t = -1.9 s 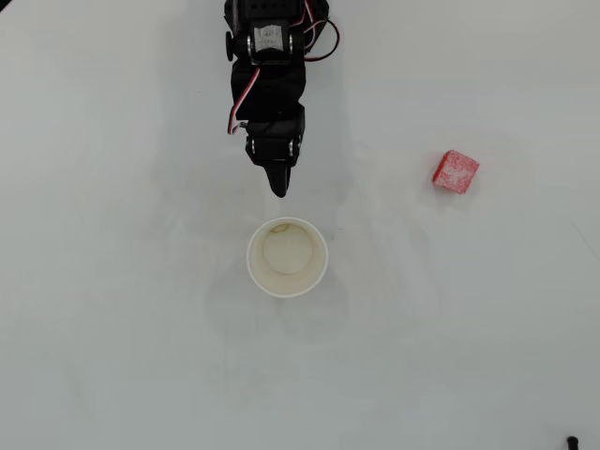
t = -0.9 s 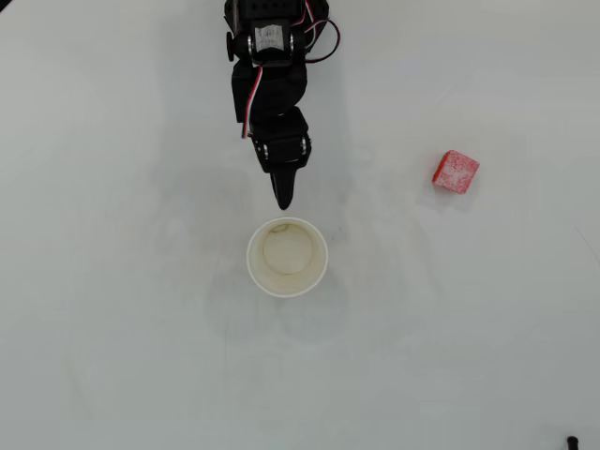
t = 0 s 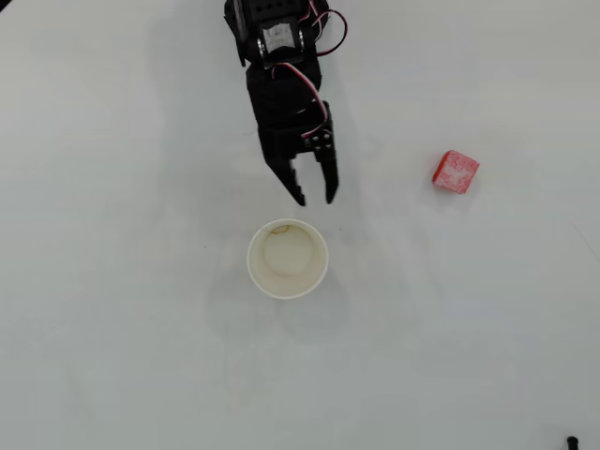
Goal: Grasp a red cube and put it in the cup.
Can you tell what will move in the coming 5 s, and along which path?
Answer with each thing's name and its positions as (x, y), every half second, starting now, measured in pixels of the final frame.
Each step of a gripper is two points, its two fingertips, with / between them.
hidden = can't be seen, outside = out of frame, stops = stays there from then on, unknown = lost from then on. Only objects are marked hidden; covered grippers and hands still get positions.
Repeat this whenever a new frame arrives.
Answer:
black robot gripper: (303, 205)/(329, 203) (384, 199)/(411, 185) (418, 177)/(443, 157) (431, 155)/(454, 132) (441, 155)/(466, 129) (457, 170)/(484, 140) (462, 177)/(495, 139) (457, 197)/(497, 157) (461, 205)/(506, 160) (461, 194)/(508, 147) (458, 197)/(506, 150)

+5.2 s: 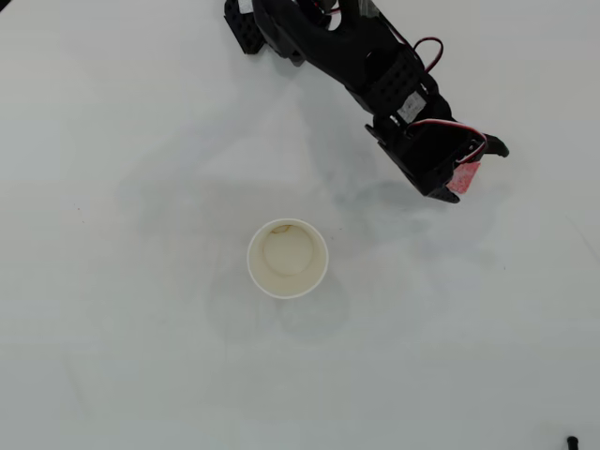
red cube: (456, 172) (455, 173) (456, 172) (463, 177) (466, 179) (466, 179) (464, 182) (461, 185) (457, 188) (451, 197) (457, 200)
black robot gripper: (458, 202)/(506, 156) (448, 200)/(499, 157) (439, 193)/(492, 157) (444, 190)/(502, 159) (452, 205)/(514, 182) (445, 202)/(499, 164) (441, 205)/(489, 164) (437, 208)/(480, 163) (429, 205)/(468, 167) (427, 204)/(454, 178) (438, 199)/(478, 152)

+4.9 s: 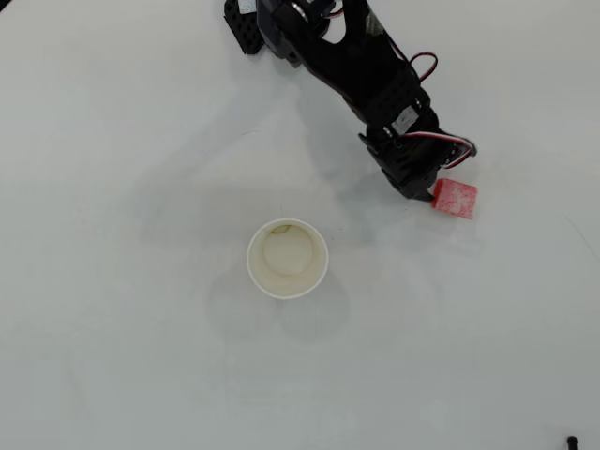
red cube: (454, 199) (471, 202) (475, 208) (476, 210) (478, 211) (481, 214) (483, 215) (475, 223) (470, 226) (451, 227) (422, 234)
black robot gripper: (433, 200)/(473, 155) (456, 195)/(498, 140) (455, 216)/(500, 164) (455, 221)/(502, 170) (459, 221)/(506, 170) (464, 229)/(511, 179) (464, 239)/(513, 190) (461, 243)/(494, 212) (457, 243)/(487, 217) (436, 241)/(471, 217) (405, 252)/(446, 231)

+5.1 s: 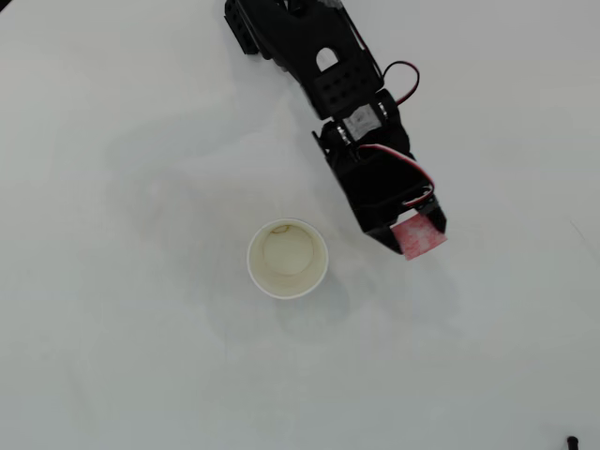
red cube: (418, 235) (383, 249) (359, 243) (338, 238) (333, 247) (327, 264) (317, 258) (311, 257) (306, 257) (299, 254) (292, 251)
black robot gripper: (401, 253)/(442, 233) (364, 264)/(409, 249) (339, 258)/(384, 247) (318, 252)/(363, 245) (313, 261)/(358, 254) (305, 275)/(352, 272) (295, 268)/(341, 267) (289, 268)/(337, 268) (283, 268)/(334, 270) (281, 245)/(318, 248) (279, 220)/(302, 224)

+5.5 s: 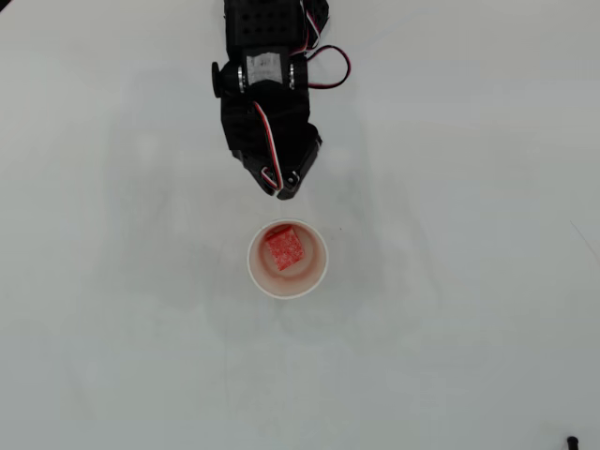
black robot gripper: (277, 193)/(284, 199) (286, 192)/(289, 196) (284, 170)/(285, 173) (283, 155)/(284, 158) (283, 151)/(284, 154) (282, 152)/(283, 155) (280, 160)/(281, 163) (279, 174)/(280, 177) (280, 185)/(281, 188) (288, 194)/(290, 197) (288, 194)/(290, 197)

